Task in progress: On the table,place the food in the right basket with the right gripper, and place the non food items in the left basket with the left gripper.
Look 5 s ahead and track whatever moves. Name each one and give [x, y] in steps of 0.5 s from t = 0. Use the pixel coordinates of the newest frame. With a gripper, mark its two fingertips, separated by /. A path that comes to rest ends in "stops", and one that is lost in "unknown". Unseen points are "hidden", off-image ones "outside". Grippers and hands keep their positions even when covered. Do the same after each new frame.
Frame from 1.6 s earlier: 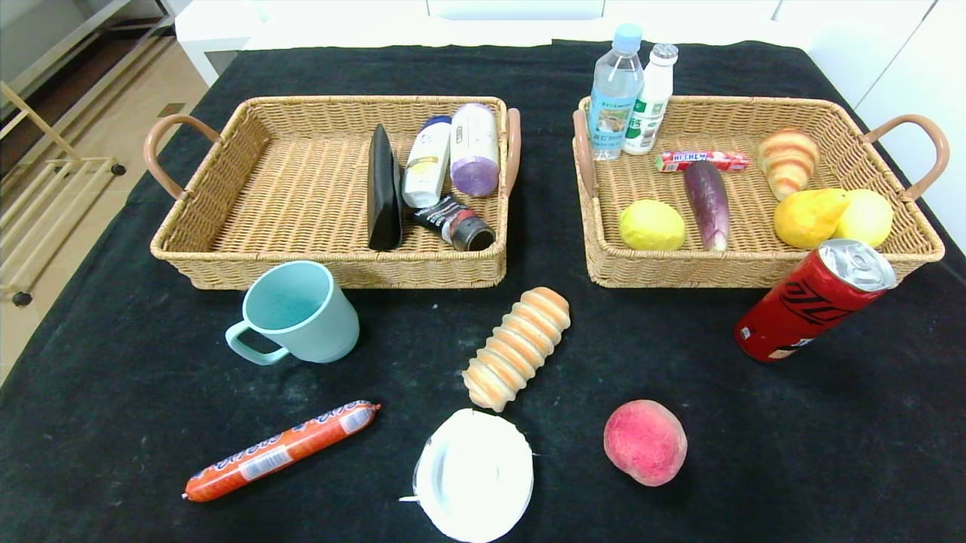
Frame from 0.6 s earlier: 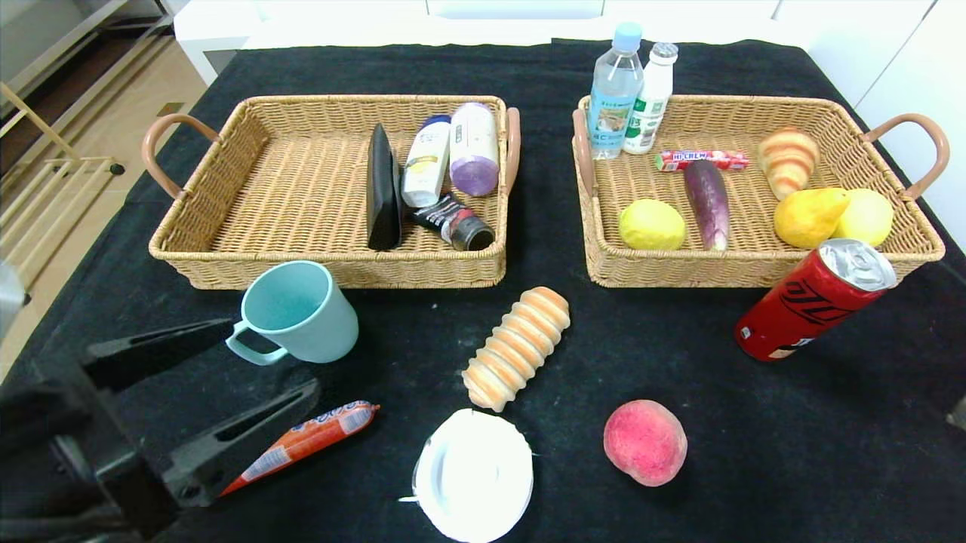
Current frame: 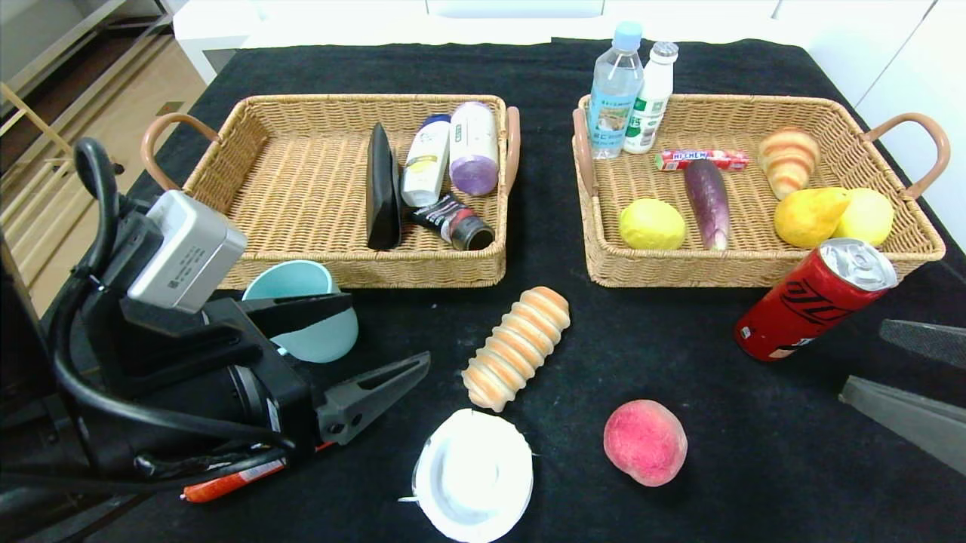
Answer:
red cola can: [815, 302] [815, 302] [815, 302] [815, 302] [815, 302] [815, 302] [815, 302] [816, 301] [818, 300] [826, 297] [849, 259]
robot's right gripper: [853, 386]/[888, 330] [845, 389]/[882, 334] [881, 419]/[943, 377] [831, 353]/[918, 339] [784, 325]/[872, 319] [780, 296]/[869, 297] [778, 287]/[867, 290] [792, 287]/[849, 289] [798, 287]/[849, 289] [796, 288]/[847, 289] [830, 255]/[885, 255]

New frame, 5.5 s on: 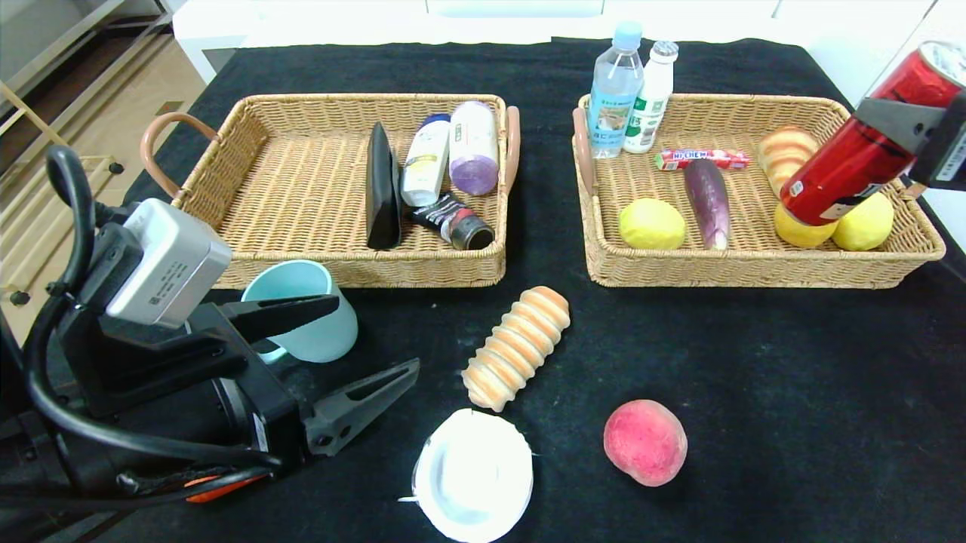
red cola can: [877, 134] [826, 121] [790, 144] [774, 167] stops
robot's right gripper: [869, 117]/[928, 125] [810, 99]/[864, 105] [778, 124]/[826, 129] [766, 128]/[825, 135] [767, 142]/[846, 148] [789, 260]/[885, 254] [710, 319]/[813, 330] [654, 380]/[758, 389] [611, 407]/[716, 411] [599, 420]/[701, 421] [591, 433]/[691, 431]

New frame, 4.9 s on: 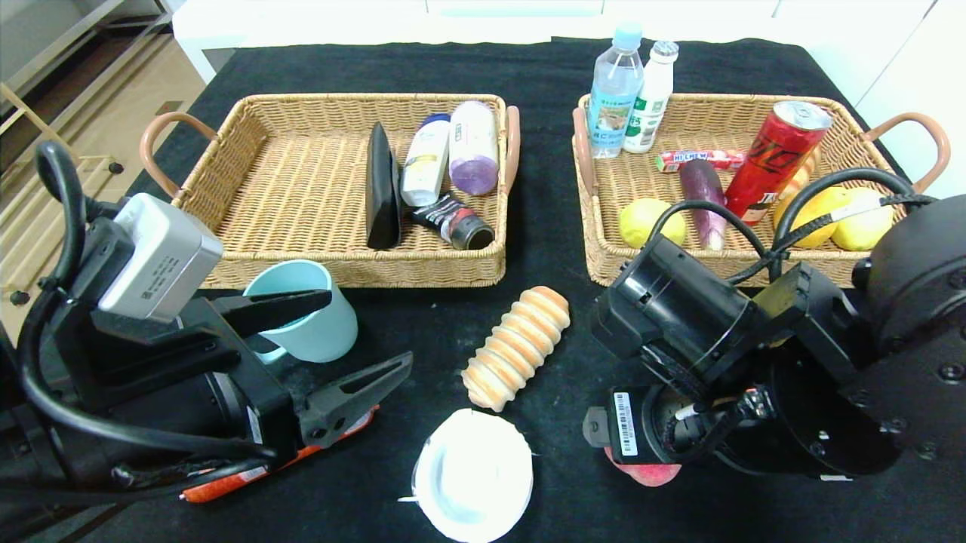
pink peach: [645, 442] [645, 443] [646, 444] [652, 439] [661, 428] [688, 344] [683, 246] [666, 217] [648, 200] [629, 182] [634, 183]
robot's right gripper: [593, 430]/[693, 429] [591, 435]/[689, 432] [606, 436]/[673, 435] [607, 439]/[673, 438] [614, 426]/[681, 426] [647, 339]/[718, 338] [642, 231]/[708, 232] [645, 164]/[707, 165] [633, 144]/[690, 147] [628, 145]/[694, 150] [615, 146]/[691, 151]

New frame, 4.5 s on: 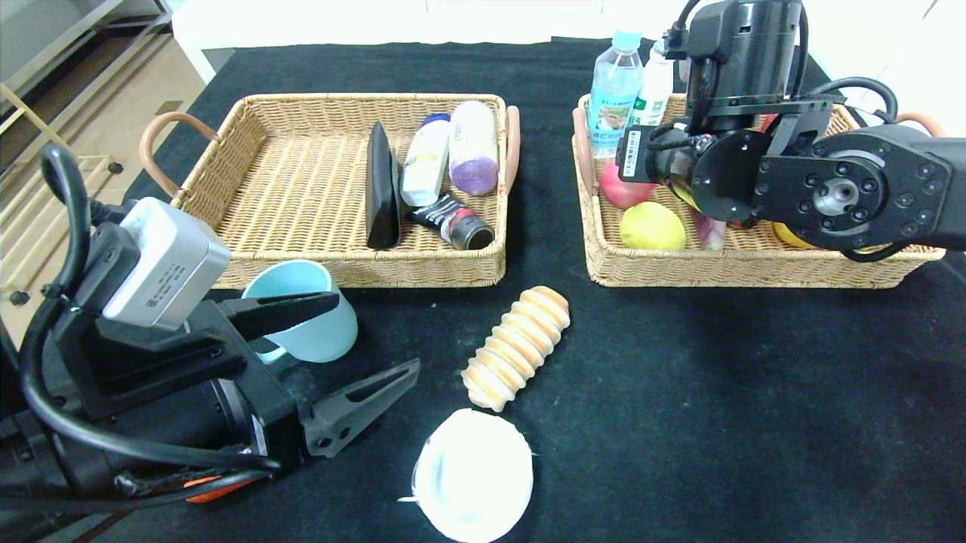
robot's left gripper: [337, 302]/[411, 370] [337, 303]/[411, 370] [338, 303]/[411, 372] [340, 306]/[413, 375] [339, 302]/[412, 371] [301, 266]/[380, 328] [254, 230]/[339, 288] [224, 211]/[314, 273] [224, 214]/[313, 276] [228, 218]/[316, 280] [233, 222]/[321, 284]
robot's right gripper: [628, 145]/[694, 150] [613, 147]/[690, 152] [608, 167]/[696, 171] [602, 237]/[697, 235] [567, 293]/[668, 300] [512, 321]/[607, 344] [485, 308]/[574, 335] [480, 322]/[567, 346] [478, 327]/[564, 350] [479, 331]/[564, 352] [487, 332]/[560, 350]

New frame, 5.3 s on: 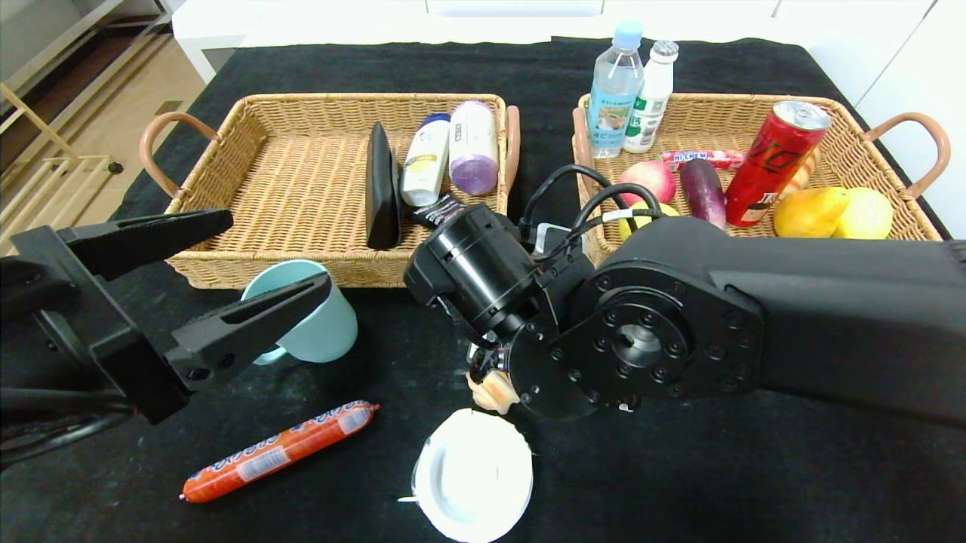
long ridged bread roll: [516, 350] [516, 351] [516, 351] [539, 329] [622, 275] [667, 212] [684, 146] [695, 146] [706, 146] [715, 148] [679, 135]
robot's left gripper: [234, 223]/[322, 285] [235, 224]/[323, 286] [236, 225]/[323, 288] [223, 215]/[312, 281] [229, 220]/[317, 287] [238, 226]/[325, 295] [238, 225]/[325, 294] [242, 229]/[329, 299] [251, 234]/[337, 306] stops
robot's right gripper: [501, 336]/[547, 347] [514, 339]/[534, 344] [515, 340]/[534, 344] [529, 315]/[549, 318] [614, 282]/[634, 283] [657, 192]/[676, 193] [674, 144]/[692, 144] [697, 124]/[715, 122] [700, 145]/[721, 142] [684, 147]/[746, 139] [670, 163]/[752, 149]

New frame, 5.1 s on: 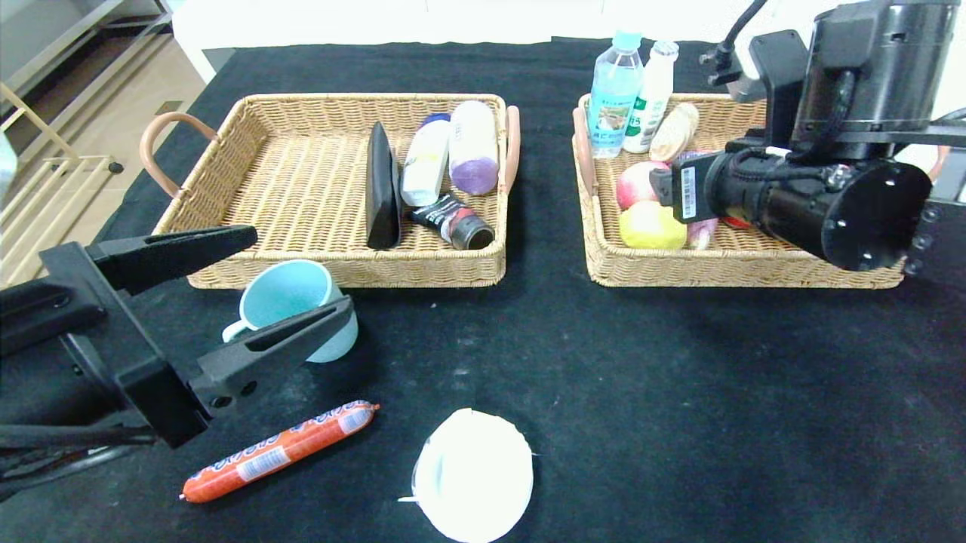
robot's left gripper: [257, 238]/[343, 309] [284, 260]/[366, 326] [274, 257]/[359, 316] [277, 265]/[362, 331] [251, 258]/[344, 316] [224, 282]/[319, 334] [280, 282]/[370, 323] [298, 301]/[382, 340] [303, 303]/[385, 340] [317, 305]/[382, 333] [344, 321]/[352, 325]
robot's right gripper: [664, 170]/[747, 155] [611, 275]/[690, 240] [651, 425]/[694, 327] [676, 432]/[719, 339] [685, 445]/[724, 355] [704, 446]/[746, 353] [715, 456]/[756, 355] [713, 460]/[754, 359] [709, 461]/[750, 362] [706, 466]/[747, 366] [701, 473]/[742, 373]

